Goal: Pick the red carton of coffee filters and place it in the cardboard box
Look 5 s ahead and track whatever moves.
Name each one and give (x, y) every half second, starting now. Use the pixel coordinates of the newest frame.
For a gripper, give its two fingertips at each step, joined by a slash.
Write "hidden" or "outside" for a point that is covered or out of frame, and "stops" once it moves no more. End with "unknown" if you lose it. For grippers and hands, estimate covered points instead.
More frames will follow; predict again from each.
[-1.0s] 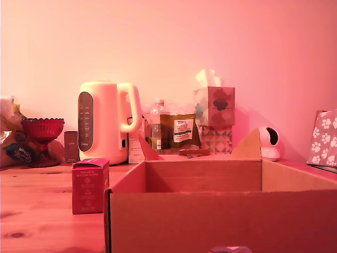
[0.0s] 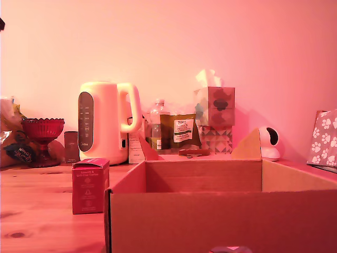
red AeroPress filter carton: (91, 186) (91, 186) (91, 186) (91, 186) (91, 186) (87, 178) (82, 165) (117, 121) (163, 69) (185, 96) (202, 142)
black robot gripper: outside outside (72, 120)/(80, 117) (66, 133)/(98, 125) (74, 153)/(111, 150) (84, 164)/(110, 162) (92, 170)/(100, 163) (130, 128)/(134, 121) (176, 74)/(180, 68) (190, 76)/(202, 70) (196, 91)/(219, 86)

